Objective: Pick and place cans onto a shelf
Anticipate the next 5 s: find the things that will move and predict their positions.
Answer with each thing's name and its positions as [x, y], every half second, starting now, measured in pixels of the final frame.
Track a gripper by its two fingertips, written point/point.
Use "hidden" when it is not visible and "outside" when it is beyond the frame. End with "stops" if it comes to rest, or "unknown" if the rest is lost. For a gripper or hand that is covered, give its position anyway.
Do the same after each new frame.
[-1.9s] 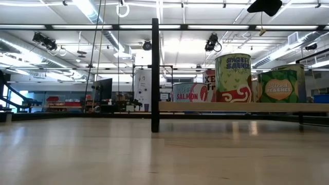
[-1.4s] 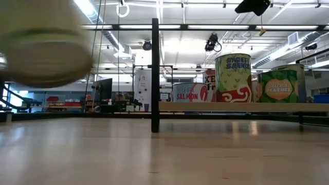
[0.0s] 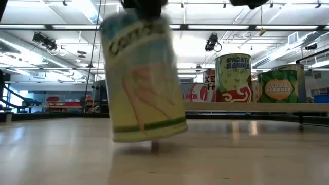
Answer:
carrots can: [143, 77] [142, 92] [142, 92] [231, 87] [245, 87] [266, 88] [283, 78] [301, 60] [320, 43] [320, 70] [315, 75]
robot's left gripper: [156, 52]/[151, 20] outside [109, 101]/[96, 109] [173, 63]/[180, 34] [196, 54]/[213, 29] [212, 50]/[236, 27] [215, 47]/[240, 22] outside outside outside outside
robot's right gripper: outside/[236, 5] outside [242, 11]/[202, 38] outside/[222, 30] outside/[225, 28] [284, 17]/[221, 55] [278, 41]/[227, 67] outside outside/[298, 33] [328, 52]/[301, 61] [317, 62]/[294, 67]

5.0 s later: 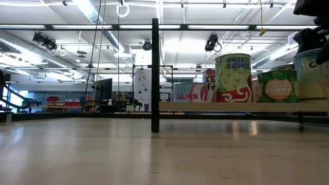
robot's right gripper: [317, 62]/[294, 67] outside/[307, 74] outside/[311, 71] outside/[310, 74] outside/[307, 61] outside/[314, 41] outside outside/[323, 49] outside outside outside

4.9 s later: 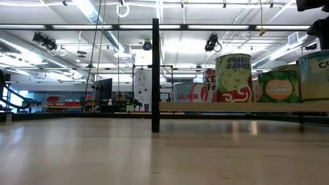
robot's left gripper: outside outside outside outside outside [116, 0]/outside [115, 23]/[115, 22] [99, 39]/[98, 38] [92, 40]/[92, 39] [92, 43]/[91, 42] [91, 48]/[91, 47]
robot's right gripper: outside outside/[326, 49] outside/[263, 3] outside outside/[235, 4] outside outside/[243, 8] outside outside outside [267, 7]/[267, 7]

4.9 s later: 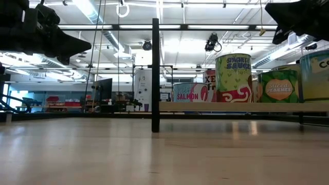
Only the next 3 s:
robot's left gripper: [91, 48]/[91, 47] [86, 44]/[85, 43] [77, 43]/[75, 42] stops
robot's right gripper: [265, 9]/[265, 9] [266, 8]/[265, 9] [265, 13]/[264, 14] [262, 20]/[261, 21] stops

